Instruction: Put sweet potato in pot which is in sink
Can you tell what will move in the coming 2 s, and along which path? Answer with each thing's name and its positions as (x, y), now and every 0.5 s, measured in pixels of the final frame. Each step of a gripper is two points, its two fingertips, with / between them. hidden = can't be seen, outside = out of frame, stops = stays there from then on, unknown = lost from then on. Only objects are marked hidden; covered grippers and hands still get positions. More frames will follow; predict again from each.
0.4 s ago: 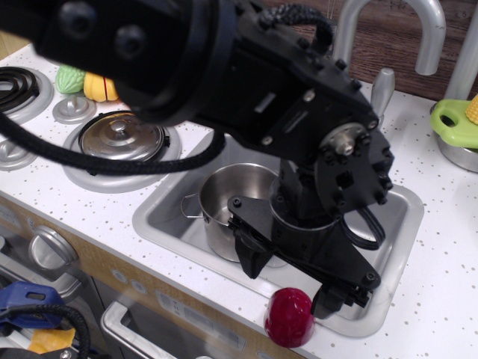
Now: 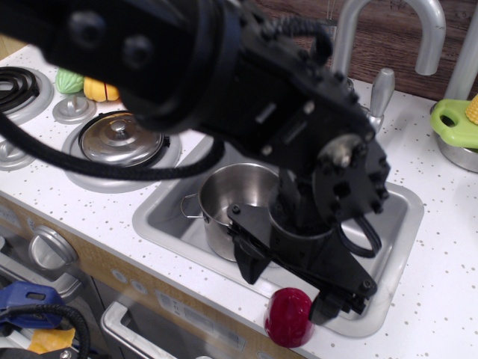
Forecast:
dark red sweet potato: (289, 317) (285, 316) (277, 313) (265, 274) (256, 200)
black robot gripper: (252, 283)/(314, 323) (252, 297)/(309, 332) (252, 302)/(301, 332) (245, 262)/(288, 294) (240, 187)/(275, 224)

